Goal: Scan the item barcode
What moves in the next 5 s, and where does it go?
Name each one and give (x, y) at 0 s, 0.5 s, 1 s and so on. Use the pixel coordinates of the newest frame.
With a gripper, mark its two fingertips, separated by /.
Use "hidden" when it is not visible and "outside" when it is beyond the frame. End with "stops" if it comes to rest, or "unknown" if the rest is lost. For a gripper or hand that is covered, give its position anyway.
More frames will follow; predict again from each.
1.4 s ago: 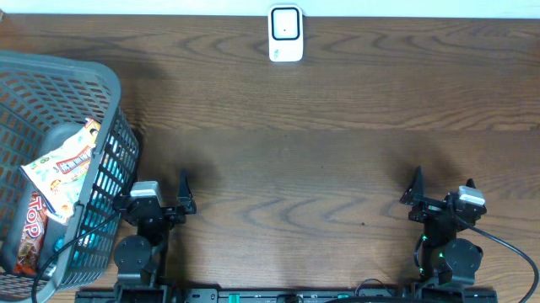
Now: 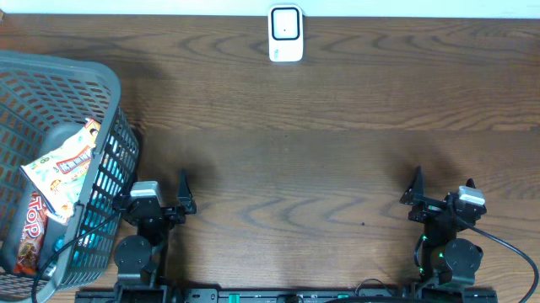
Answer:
robot's left gripper: (138, 174)/(182, 171) (138, 174)/(182, 171) (138, 173)/(182, 171) (146, 172)/(190, 173) (140, 152)/(190, 160) (140, 133)/(191, 135) (104, 104)/(159, 93) (6, 175)/(26, 121) (69, 201)/(76, 166) (95, 196)/(101, 163) (108, 197)/(116, 165)

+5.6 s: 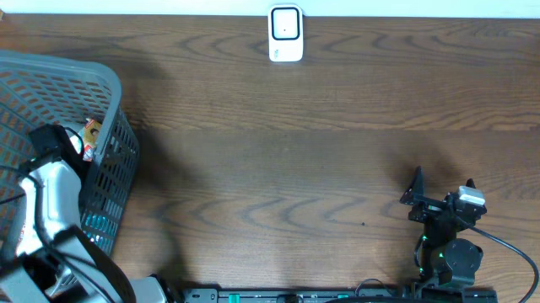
teal wipes packet: hidden hidden hidden hidden hidden hidden (58, 110) (213, 86) (289, 139) (292, 149) (294, 158)
blue Listerine bottle: (80, 238) (80, 238) (79, 239) (74, 244) (66, 252) stops
robot's left gripper: (104, 199)/(107, 188) (30, 167)/(39, 124) (84, 212)/(82, 169) (105, 213)/(99, 175) (101, 209)/(100, 198) (67, 180)/(68, 168) (42, 101)/(43, 89) (238, 91)/(247, 85) (282, 142)/(292, 142) (277, 156)/(287, 156) (289, 164)/(302, 165)

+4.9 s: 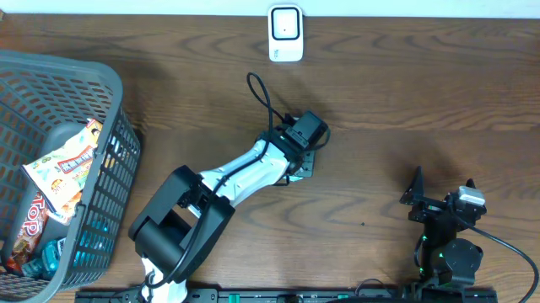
robot's left gripper: (290, 163)/(300, 163) (275, 163)/(312, 166) (264, 110)/(312, 118) (91, 123)/(149, 99) (21, 203)/(29, 147) (69, 183)/(52, 142) (90, 178)/(81, 156) (83, 166)/(83, 165) (38, 142)/(38, 137) (78, 191)/(74, 149) (91, 180)/(85, 152)

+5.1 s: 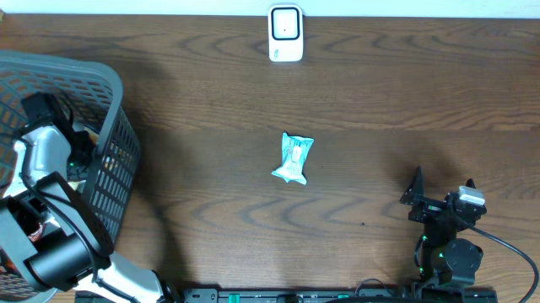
cream snack bag with blue edges: (67, 161) (57, 137) (59, 98) (223, 117) (325, 138) (331, 152) (332, 156) stops
robot's left gripper: (88, 170)/(86, 160) (54, 144)/(54, 142) (63, 95)/(64, 93) (270, 112)/(272, 113) (329, 142)/(331, 143) (327, 158)/(338, 165) (301, 139)/(338, 160) (80, 96)/(135, 74) (34, 234)/(28, 183) (65, 266)/(53, 225) (73, 272)/(62, 232)

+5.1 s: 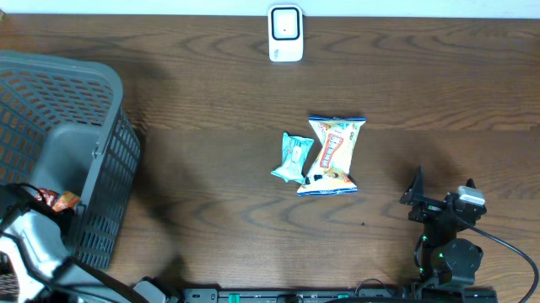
blue Listerine bottle: hidden hidden hidden (58, 191) (135, 164) (212, 138) (238, 157) (264, 175) (263, 180) stops
robot's left gripper: (76, 273)/(66, 234) (73, 262)/(69, 241) (75, 249)/(72, 224) (22, 189)/(12, 162) (64, 105)/(55, 87) (208, 141)/(224, 128) (240, 170)/(264, 167) (244, 175)/(278, 174) (159, 79)/(216, 63) outside/(1, 148) (21, 222)/(41, 179)

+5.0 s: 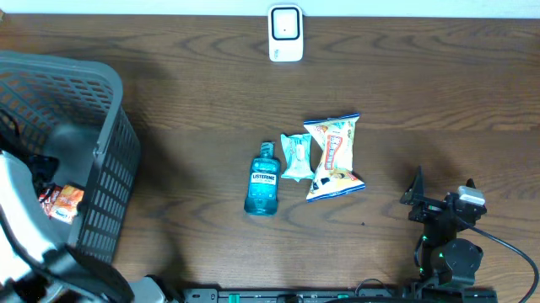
small orange pack: (67, 203) (67, 203) (68, 202) (68, 205) (96, 183) (143, 144) (199, 130) (235, 151) stops
robot's left gripper: (21, 222)/(41, 179) (49, 216)/(74, 180) (60, 220)/(83, 185) (69, 220)/(85, 195) (7, 177)/(20, 145) (112, 134)/(135, 118) (195, 136)/(223, 128) (220, 152)/(242, 141) (216, 152)/(250, 132) (94, 117)/(139, 84) (22, 217)/(14, 165)

